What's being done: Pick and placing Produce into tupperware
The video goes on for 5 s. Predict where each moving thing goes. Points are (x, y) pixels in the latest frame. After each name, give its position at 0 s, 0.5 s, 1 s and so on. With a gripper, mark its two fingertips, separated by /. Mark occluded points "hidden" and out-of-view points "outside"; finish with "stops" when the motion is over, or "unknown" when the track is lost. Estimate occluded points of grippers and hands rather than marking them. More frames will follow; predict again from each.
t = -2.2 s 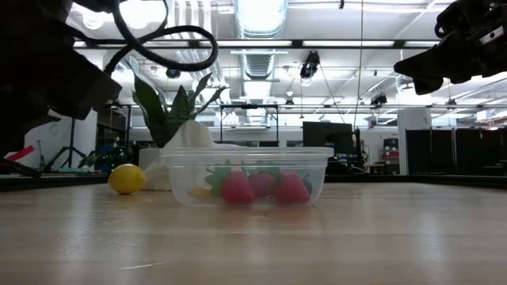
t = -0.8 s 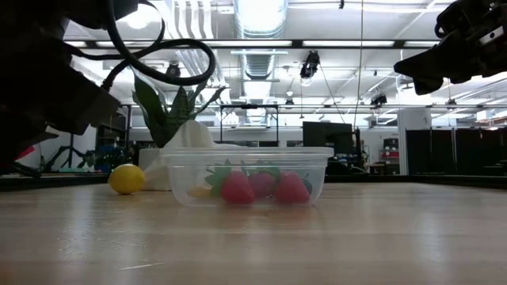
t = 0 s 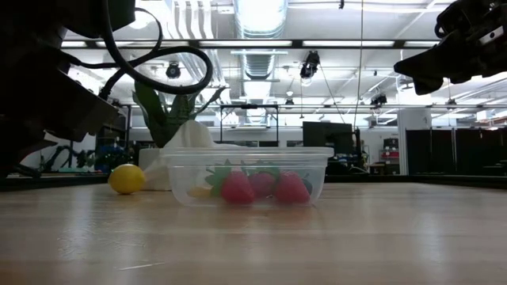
dark blueberry: hidden hidden hidden hidden hidden hidden hidden (219, 154) (211, 168) (201, 184) (201, 185)
robot's left gripper: outside outside outside (16, 191)/outside (89, 154)/(79, 155) (174, 125)/(168, 125) (223, 118)/(218, 119) (224, 150)/(220, 152) (226, 151)/(219, 155) (223, 142)/(215, 145) (181, 90)/(172, 89)

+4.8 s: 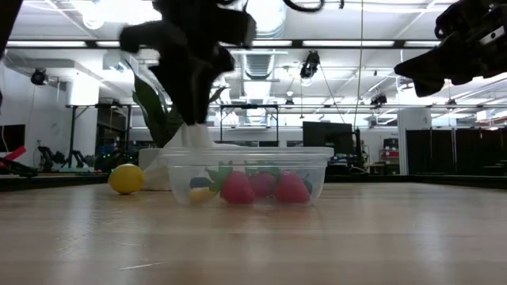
yellow lemon: (127, 179) (127, 179) (127, 179) (127, 179) (127, 179) (126, 179) (123, 179) (121, 179) (121, 179) (122, 179) (131, 169)
robot's left gripper: (199, 118)/(191, 119) (167, 58)/(157, 54) (138, 106)/(122, 106) (136, 131)/(113, 136) (138, 148)/(118, 156) (138, 156)/(117, 165) (137, 172)/(114, 181) (135, 177)/(112, 187) (136, 177)/(113, 187) (134, 177)/(115, 186) (144, 169)/(127, 177)
robot's right gripper: (394, 72)/(394, 72) (396, 80)/(396, 80) stops

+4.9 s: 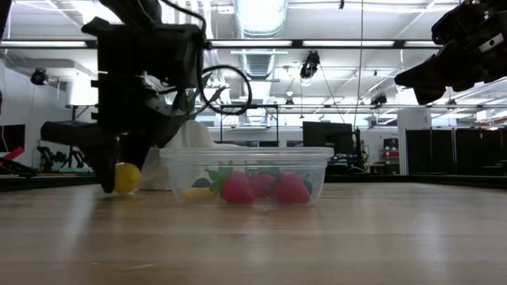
yellow lemon: (124, 177) (159, 137) (194, 109) (219, 122) (231, 158) (244, 173) stops
robot's left gripper: (136, 175)/(117, 183) (168, 140)/(152, 145) (208, 103)/(194, 105) (225, 139)/(210, 143) (231, 150)/(212, 157) (240, 136)/(223, 142) outside outside outside outside (127, 17)/outside
robot's right gripper: (395, 82)/(395, 82) (395, 82)/(395, 82) (395, 82)/(395, 82) (395, 82)/(395, 82) (395, 82)/(395, 82) (395, 82)/(395, 82) (395, 83)/(395, 83) (396, 86)/(396, 86) (395, 85)/(395, 85) (395, 83)/(394, 83) (390, 63)/(390, 63)

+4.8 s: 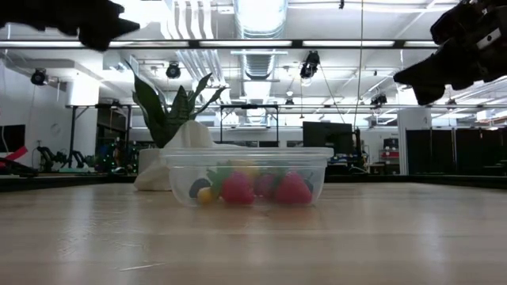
robot's left gripper: (137, 24)/(124, 13) (131, 21)/(114, 8) (126, 27)/(111, 15) (128, 32)/(114, 20) (131, 47)/(115, 34) (123, 24)/(105, 11) (116, 51)/(107, 45) (118, 65)/(118, 65) (118, 62)/(118, 62) (118, 61)/(118, 61) (117, 74)/(117, 74)
robot's right gripper: (394, 82)/(394, 82) (395, 38)/(395, 38) (410, 22)/(410, 22) (419, 36)/(419, 36) (414, 56)/(414, 56) (412, 56)/(412, 56) (407, 53)/(407, 53) (397, 64)/(397, 64) (396, 79)/(396, 79) (392, 83)/(392, 83) (394, 86)/(394, 86)

